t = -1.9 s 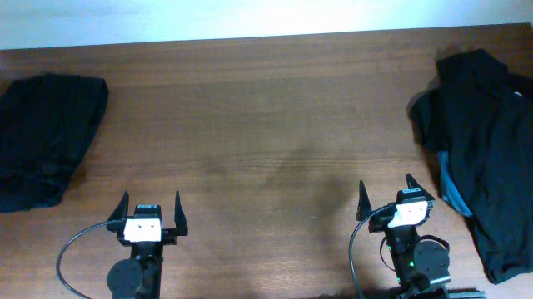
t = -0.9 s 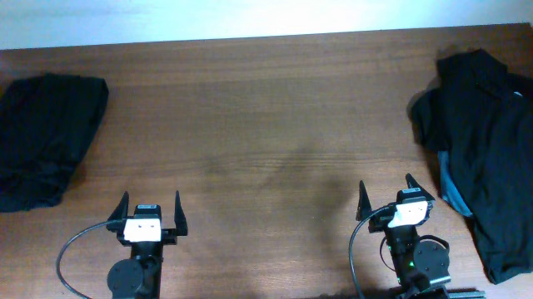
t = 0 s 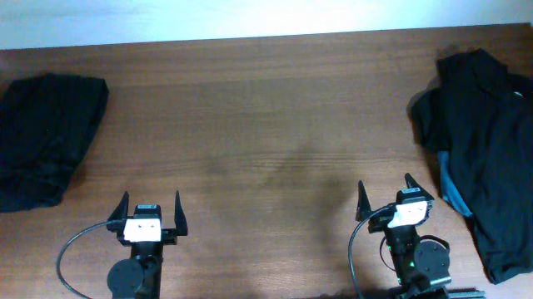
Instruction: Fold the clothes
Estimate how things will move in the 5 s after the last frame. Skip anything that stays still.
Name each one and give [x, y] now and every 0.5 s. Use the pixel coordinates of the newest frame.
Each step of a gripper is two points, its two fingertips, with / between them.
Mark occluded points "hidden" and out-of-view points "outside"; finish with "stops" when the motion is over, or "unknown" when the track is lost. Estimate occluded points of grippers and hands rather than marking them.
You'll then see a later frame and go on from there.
robot's right gripper: [362, 182]/[406, 175] [376, 172]/[424, 164] [380, 109]/[435, 100] [427, 67]/[483, 66] [449, 55]/[500, 61] [424, 78]/[462, 82] [405, 91]/[436, 93] [406, 99]/[436, 102] [406, 106]/[429, 108] [421, 106]/[422, 106] [456, 58]/[456, 58]

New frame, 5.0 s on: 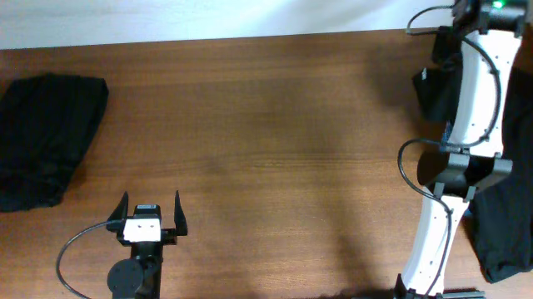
black T-shirt with white logo: [488, 146] [454, 145] [419, 143] [385, 141] [339, 145] [312, 150] [304, 152] stops
robot's left gripper: [128, 193]/[175, 193] [128, 193]/[175, 193] [128, 193]/[175, 193] [128, 193]/[175, 193] [128, 193]/[175, 193] [128, 193]/[175, 193] [128, 193]/[175, 193] [128, 193]/[175, 193] [128, 193]/[175, 193] [128, 193]/[175, 193] [163, 189]/[205, 202]
robot's right gripper: [456, 58]/[456, 58] [454, 42]/[454, 42] [395, 28]/[395, 28] [283, 60]/[284, 60] [211, 110]/[211, 110] [189, 133]/[189, 132] [181, 145]/[181, 145] [168, 157]/[189, 125] [274, 68]/[314, 57] [327, 68]/[366, 71] [385, 116]/[433, 123]

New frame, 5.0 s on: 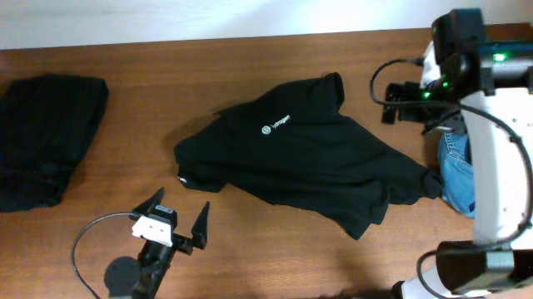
black T-shirt with white logo: [301, 154] [301, 154] [301, 154] [301, 154] [301, 154] [301, 154] [301, 154] [301, 154] [299, 150] [293, 144] [273, 131]
robot's left gripper: [163, 189]/[205, 202] [163, 137]/[206, 152] [213, 69]/[248, 89] [262, 57]/[290, 81] [288, 81]/[295, 88] [296, 90]/[296, 90] [307, 87]/[307, 87] [306, 101]/[306, 101] [302, 96]/[302, 96] [267, 74]/[267, 74] [211, 61]/[211, 61]
robot's right gripper: [385, 116]/[433, 123] [357, 140]/[398, 145] [363, 175]/[363, 175] [349, 201]/[349, 201] [332, 207]/[333, 207] [334, 208]/[334, 208] [337, 208]/[337, 208] [337, 208]/[337, 208] stops

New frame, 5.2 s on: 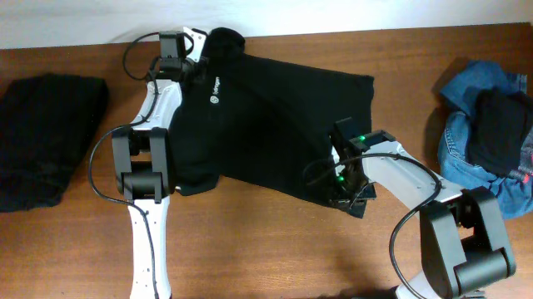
robot's left gripper: [202, 59]/[202, 59] [180, 43]/[214, 48] [155, 79]/[195, 76] [137, 68]/[180, 62] [124, 125]/[172, 117] [155, 192]/[195, 179] [166, 200]/[203, 187] [166, 200]/[203, 187] [166, 200]/[202, 187] [167, 206]/[202, 193] [169, 206]/[205, 193]
robot's right gripper: [337, 204]/[342, 204] [336, 195]/[350, 193] [355, 182]/[373, 183] [351, 178]/[374, 178] [350, 175]/[374, 176] [349, 174]/[374, 174] [352, 180]/[371, 179] [352, 179]/[370, 179] [362, 182]/[362, 182] [383, 189]/[383, 189] [385, 186]/[385, 186]

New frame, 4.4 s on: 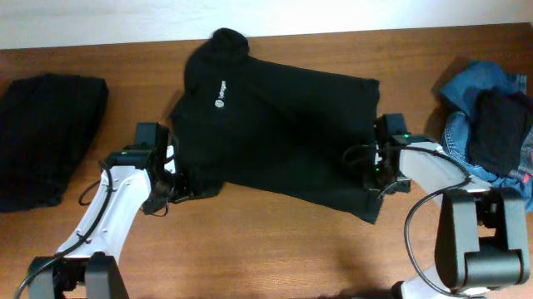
robot's left gripper: [166, 204]/[202, 191] [169, 207]/[205, 194] [171, 210]/[205, 194] [195, 200]/[195, 200] [176, 204]/[176, 204] [163, 200]/[163, 200] [150, 205]/[174, 200] [160, 159]/[186, 154] [180, 173]/[204, 169] stops
robot's right gripper: [377, 188]/[377, 188] [385, 186]/[386, 186] [385, 186]/[385, 186] [385, 186]/[386, 186] [385, 185]/[385, 185] [385, 185]/[385, 185] [384, 185]/[387, 185] [374, 156]/[412, 162] [375, 123]/[404, 127] [367, 131]/[387, 134] [365, 132]/[383, 138]

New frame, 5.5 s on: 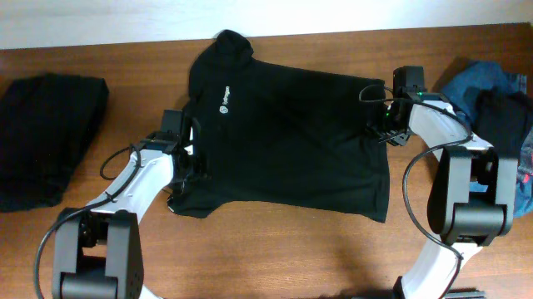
robot's left gripper: [181, 175]/[206, 171] [181, 175]/[206, 171] [181, 175]/[207, 171] [181, 175]/[206, 171] [180, 175]/[206, 171] [180, 172]/[206, 168] [178, 146]/[206, 142] [165, 133]/[197, 128] [167, 125]/[195, 118] [162, 129]/[181, 120] [179, 122]/[183, 119]
robot's right gripper: [371, 127]/[383, 134] [369, 131]/[381, 139] [375, 133]/[375, 133] [378, 127]/[378, 127] [385, 120]/[385, 120] [382, 115]/[414, 113] [371, 101]/[405, 99] [346, 126]/[366, 125] [345, 144]/[364, 143] stops

